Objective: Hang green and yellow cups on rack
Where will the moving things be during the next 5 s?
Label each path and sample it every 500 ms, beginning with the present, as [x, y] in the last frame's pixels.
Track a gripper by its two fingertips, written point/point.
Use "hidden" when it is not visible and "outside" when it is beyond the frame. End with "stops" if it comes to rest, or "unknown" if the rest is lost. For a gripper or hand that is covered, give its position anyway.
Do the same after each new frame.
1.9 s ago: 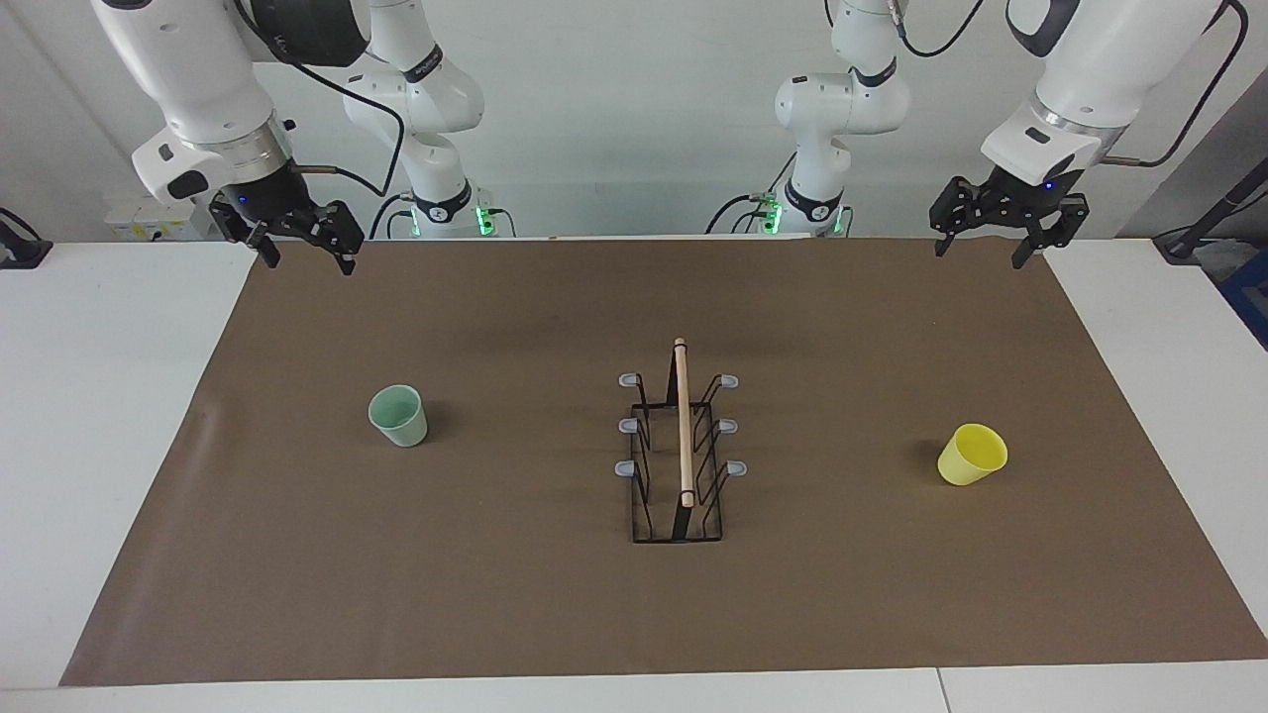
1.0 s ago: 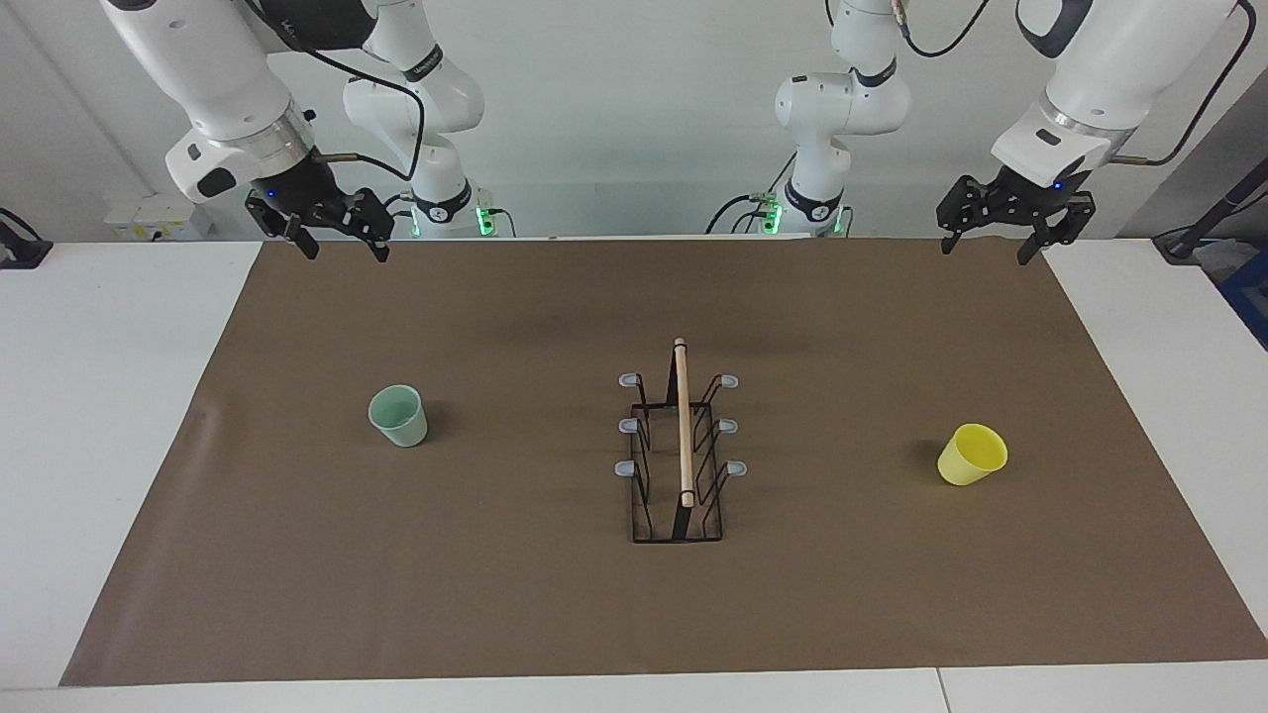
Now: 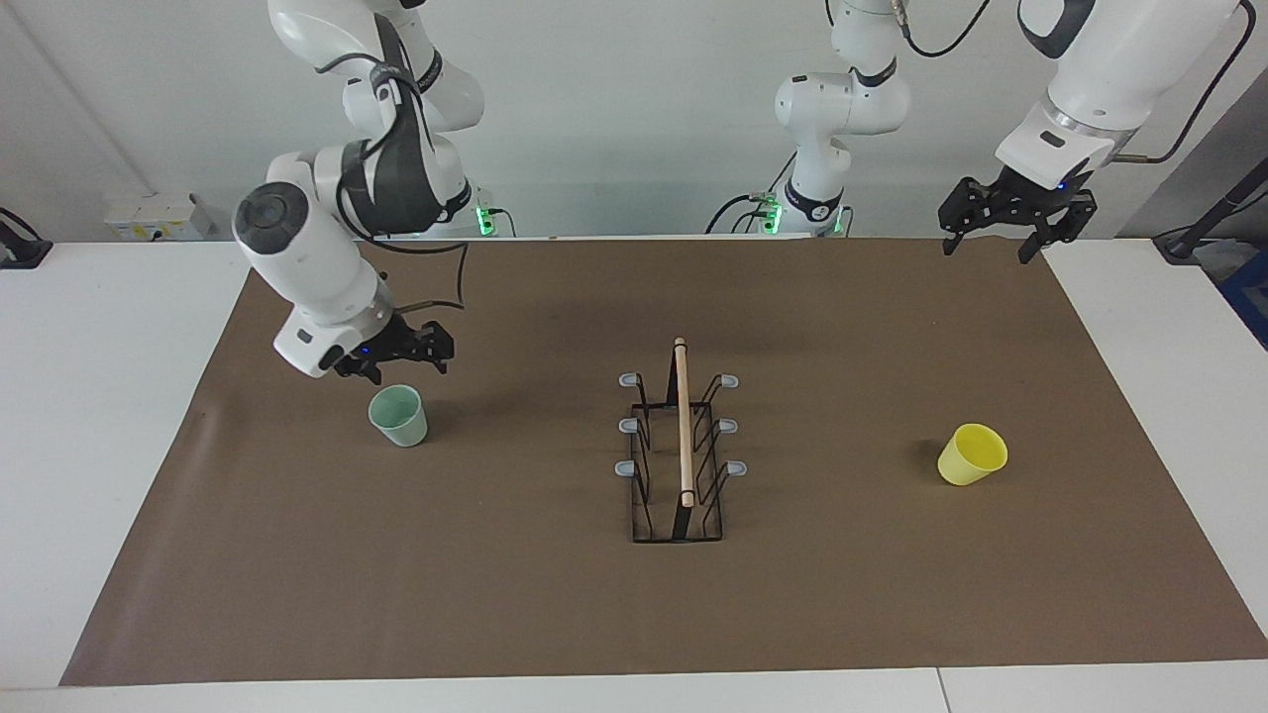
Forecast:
green cup: [398, 414] [398, 414] [398, 414] [398, 414] [398, 414] [395, 416] [389, 420] [373, 428] [349, 433] [355, 437] [388, 437]
yellow cup: [971, 454] [971, 454] [971, 454] [971, 454] [971, 454] [971, 454] [971, 454] [971, 454] [970, 455] [954, 463] [935, 475]
robot's left gripper: [952, 249]/[1023, 256] [972, 279]/[1042, 282] [1016, 373]/[1079, 361] [1026, 452]/[1054, 413] [1054, 493]/[1049, 441] [1060, 496]/[1033, 446] [1013, 468]/[975, 423] [999, 469]/[953, 431] [985, 485]/[935, 449] [975, 487]/[926, 450] [961, 491]/[926, 463]
robot's right gripper: [380, 379]/[440, 369] [394, 402]/[445, 374] [423, 407]/[444, 367] [429, 427]/[432, 383] [413, 442]/[413, 397] [401, 450]/[398, 405] [394, 449]/[391, 415] [371, 460]/[372, 424] [317, 465]/[335, 427] [334, 460]/[368, 427] [365, 452]/[409, 424]

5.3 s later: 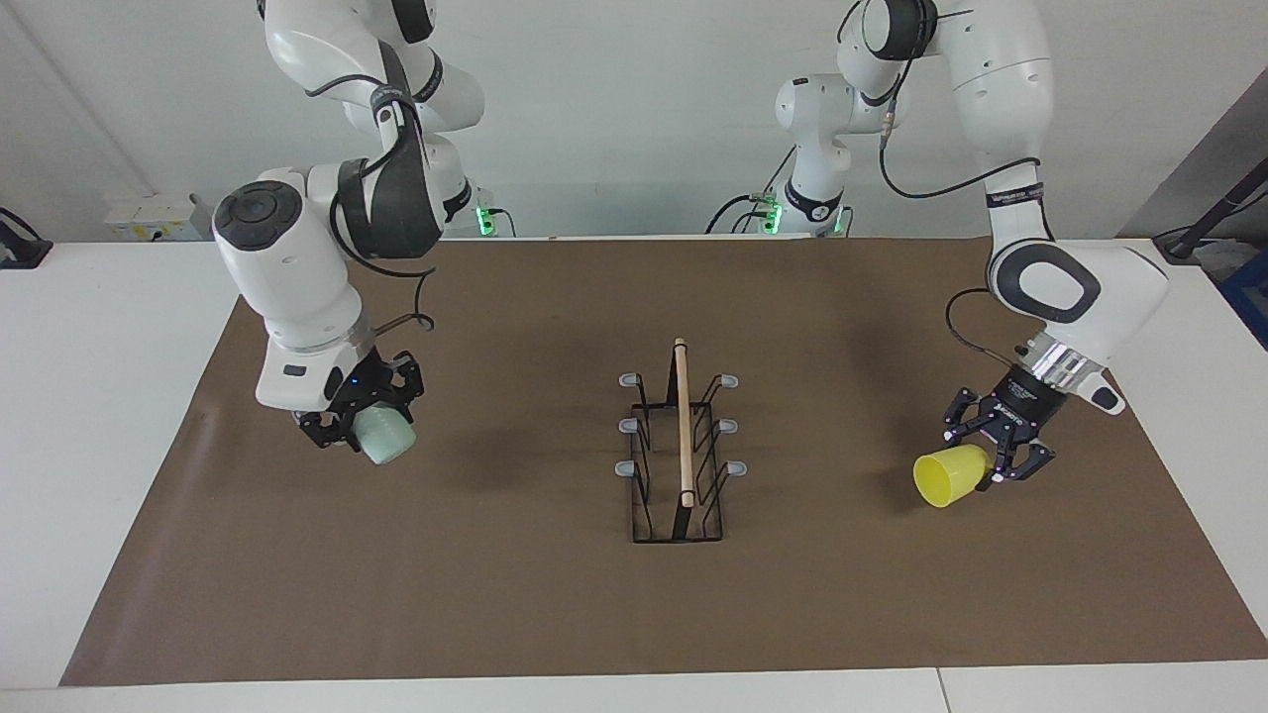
green cup: [382, 432] [411, 415] [439, 405] [475, 386] [544, 346] [586, 340] [611, 351] [630, 365] [629, 383] [631, 393] [635, 395]
yellow cup: [951, 473] [950, 438] [909, 399] [841, 374] [782, 365] [743, 365] [724, 368] [718, 381] [717, 396] stops
robot's left gripper: [982, 488]/[948, 459] [983, 456]/[959, 426] [927, 415]/[926, 389] [843, 388]/[868, 367] [770, 373]/[805, 355] [735, 375]/[768, 359] [715, 378]/[747, 363] [710, 379]/[748, 363] [719, 380]/[765, 362] [771, 371]/[829, 357] [882, 326]/[950, 327]
robot's right gripper: [358, 446]/[405, 420] [403, 420]/[450, 398] [434, 428]/[474, 397] [470, 415]/[504, 374] [549, 374]/[579, 334] [590, 358]/[617, 320] [611, 375]/[637, 335] [633, 393]/[656, 353] [630, 407]/[653, 370] [616, 416]/[649, 366] [584, 391]/[624, 339]

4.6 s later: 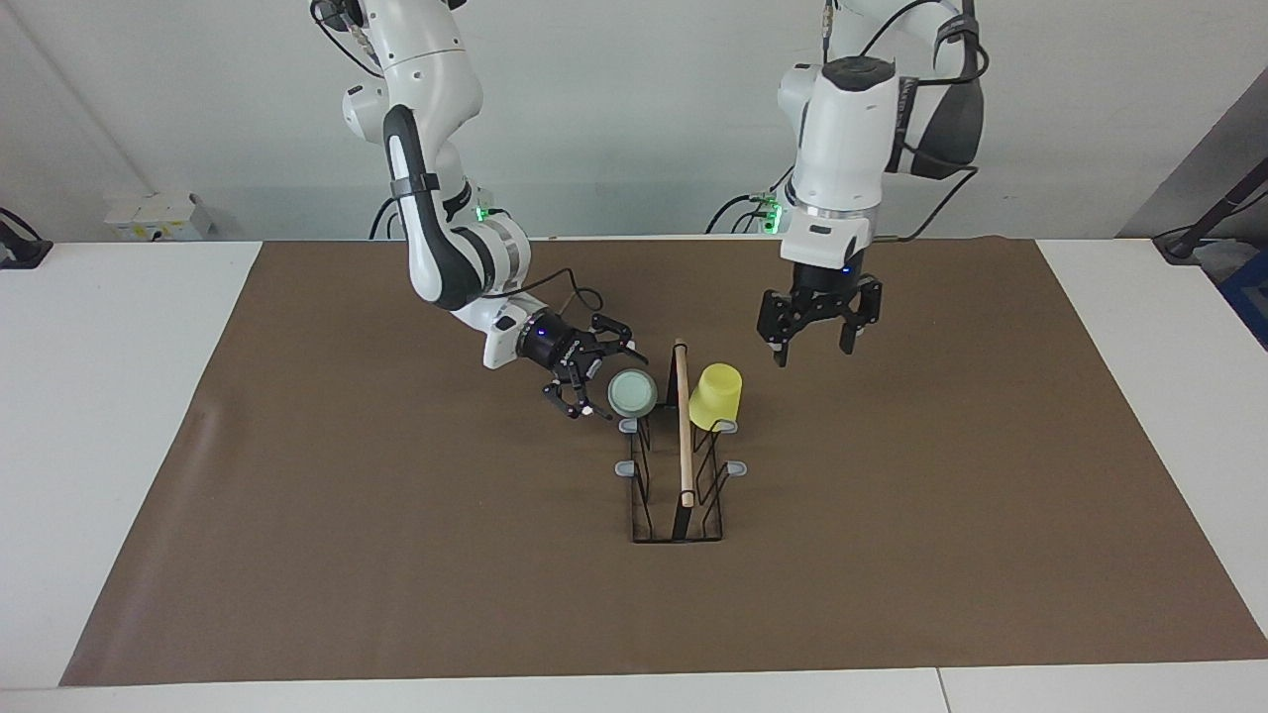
robot's left gripper: [786, 362]/[847, 351] [895, 318]/[963, 321] [943, 275]/[1013, 284] [942, 268]/[1012, 277] [941, 266]/[1010, 275] [924, 258]/[993, 267] [940, 255]/[1010, 262] stops
robot's right gripper: [614, 416]/[647, 366] [574, 386]/[616, 334] [444, 405]/[493, 357] [302, 391]/[348, 345] [247, 379]/[301, 337] [312, 365]/[375, 332] [359, 316]/[431, 301] [332, 252]/[409, 251] [307, 255]/[381, 256] [297, 259]/[371, 260] [301, 266]/[373, 268]

